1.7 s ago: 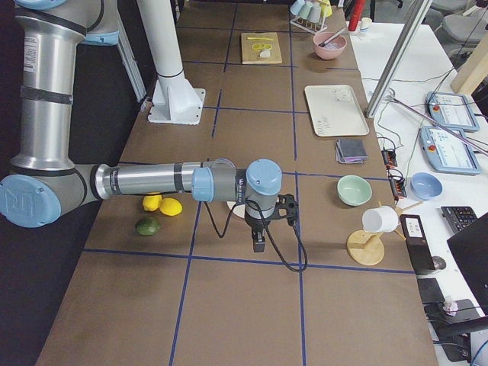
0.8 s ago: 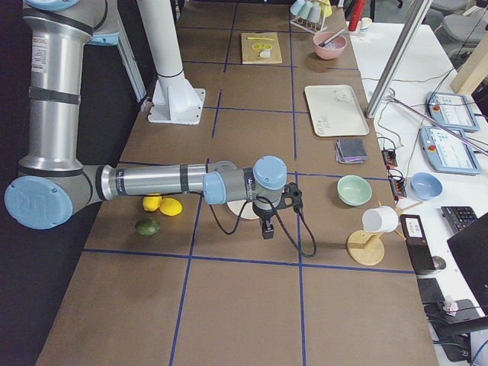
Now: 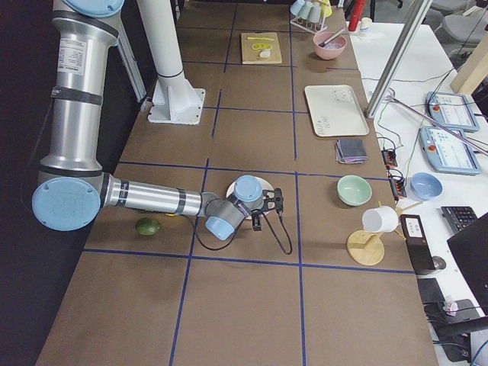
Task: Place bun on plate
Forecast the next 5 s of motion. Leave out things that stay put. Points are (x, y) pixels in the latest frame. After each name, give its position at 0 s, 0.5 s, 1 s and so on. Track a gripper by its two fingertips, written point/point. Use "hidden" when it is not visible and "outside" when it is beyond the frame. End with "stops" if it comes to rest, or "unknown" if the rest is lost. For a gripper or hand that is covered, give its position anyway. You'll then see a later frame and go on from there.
cream round plate: (250, 195) (251, 194) (254, 186) (264, 161) (273, 136) (275, 118) (268, 108) (266, 106) stops
robot's right gripper: (257, 203)/(258, 225) (253, 212)/(254, 223) (254, 216)/(254, 217) (265, 190)/(265, 191) (278, 154)/(278, 155) (276, 123)/(276, 124) (264, 118)/(264, 119) (265, 118)/(265, 121) (283, 119)/(282, 134) (296, 155)/(300, 172) (285, 205)/(293, 228)

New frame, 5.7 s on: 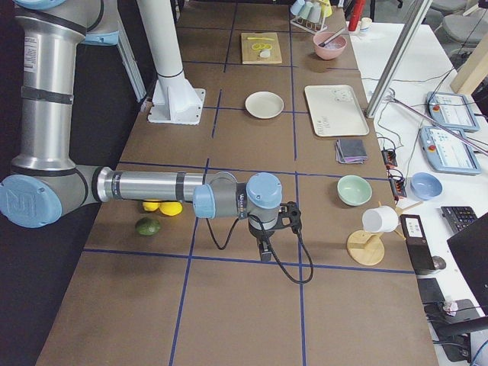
small white bun: (265, 53) (265, 53) (265, 53) (265, 53) (265, 53) (266, 55) (268, 63) (270, 70) (268, 88) (264, 105) (264, 106)
robot's left gripper: outside/(273, 6) (279, 11)/(277, 16) (271, 32)/(270, 39) (264, 46)/(264, 53) (261, 50)/(260, 58) (261, 55)/(260, 57) (264, 58)/(264, 59) (268, 68)/(268, 69) (261, 95)/(261, 96) (259, 106)/(259, 109) (259, 105)/(259, 110)

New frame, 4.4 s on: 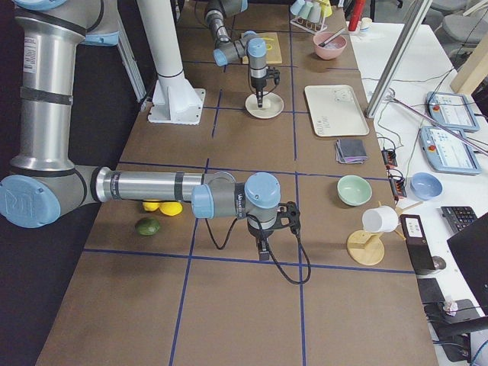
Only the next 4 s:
robot's left gripper: (259, 106)/(259, 108) (259, 105)/(259, 110) (261, 97)/(261, 107) (271, 71)/(269, 80) (283, 27)/(279, 34) outside/(275, 1) outside/(272, 0) stops

